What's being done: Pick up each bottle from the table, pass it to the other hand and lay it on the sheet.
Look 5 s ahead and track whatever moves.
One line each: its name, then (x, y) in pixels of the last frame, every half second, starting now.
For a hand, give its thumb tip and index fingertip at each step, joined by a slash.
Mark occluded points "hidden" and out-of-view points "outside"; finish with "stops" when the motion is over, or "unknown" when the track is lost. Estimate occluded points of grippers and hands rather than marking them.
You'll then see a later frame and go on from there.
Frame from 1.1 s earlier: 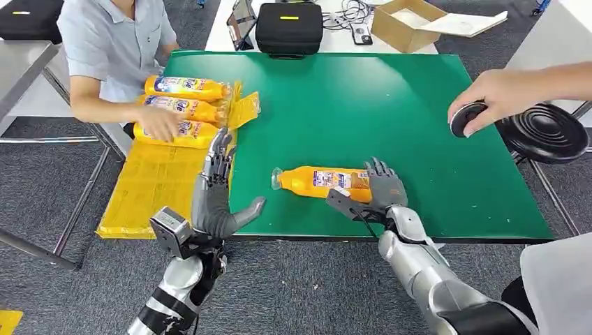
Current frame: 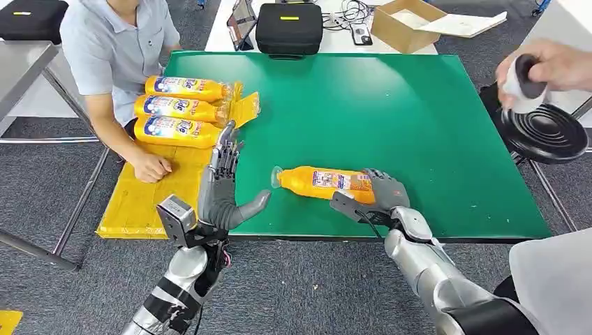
orange juice bottle: (327, 183) (327, 167) (310, 168) (285, 179) (260, 194) (247, 206) (242, 204) (221, 188) (173, 167) (176, 162) (175, 169)
black and white barcode scanner: (525, 83) (561, 62) hidden hidden hidden hidden hidden hidden hidden (511, 157) (506, 156)
left robot hand: (267, 192)/(233, 123) (241, 186)/(201, 136) (243, 199)/(207, 146) (250, 210)/(222, 153) (254, 218)/(237, 159) (260, 223)/(248, 170) (253, 216)/(244, 176) (227, 192)/(223, 160) (204, 173)/(188, 162) (203, 174)/(159, 153) (197, 179)/(169, 154)
right robot hand: (337, 203)/(365, 170) (344, 204)/(362, 170) (332, 213)/(344, 173) (312, 223)/(321, 181) (290, 235)/(297, 190) (276, 246)/(281, 199) (272, 252)/(276, 197) (270, 245)/(270, 183) (325, 222)/(322, 167) (340, 220)/(346, 170) (329, 225)/(331, 177)
human hand on the left: (169, 164)/(167, 172) (168, 162)/(166, 171) (162, 163)/(158, 172) (160, 163)/(154, 172) (161, 162)/(155, 171) (160, 162)/(154, 171) (148, 162)/(143, 172) (128, 149)/(120, 161) (131, 151)/(123, 167) stops
human hand on the right: (531, 74)/(500, 74) (570, 42)/(534, 49) outside outside outside outside outside outside outside (481, 118)/(462, 141) (478, 121)/(459, 138)

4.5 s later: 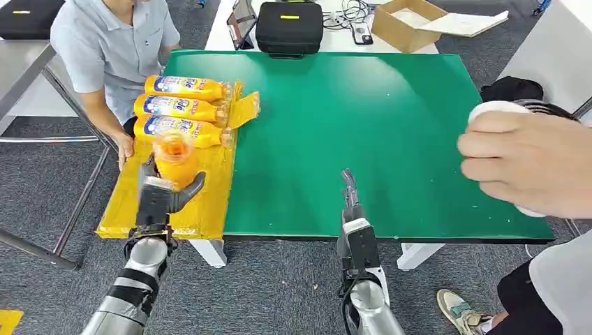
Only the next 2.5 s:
orange juice bottle: (176, 162) (175, 169) (174, 176) (175, 182) (179, 183) (183, 184)
black and white barcode scanner: (511, 157) (506, 156) (502, 154) (499, 153) hidden hidden
left robot hand: (203, 174)/(159, 153) (197, 179)/(169, 154) (192, 184)/(180, 155) (189, 185)/(189, 152) (197, 171)/(194, 132) (205, 157)/(200, 112)
right robot hand: (340, 220)/(346, 170) (329, 225)/(331, 177) (318, 229)/(316, 183) (309, 233)/(304, 189) stops
human hand on the right: (481, 118)/(462, 141) (478, 121)/(459, 138) (475, 123)/(456, 135) (483, 119)/(464, 127) (532, 89)/(514, 97) (582, 59)/(563, 68)

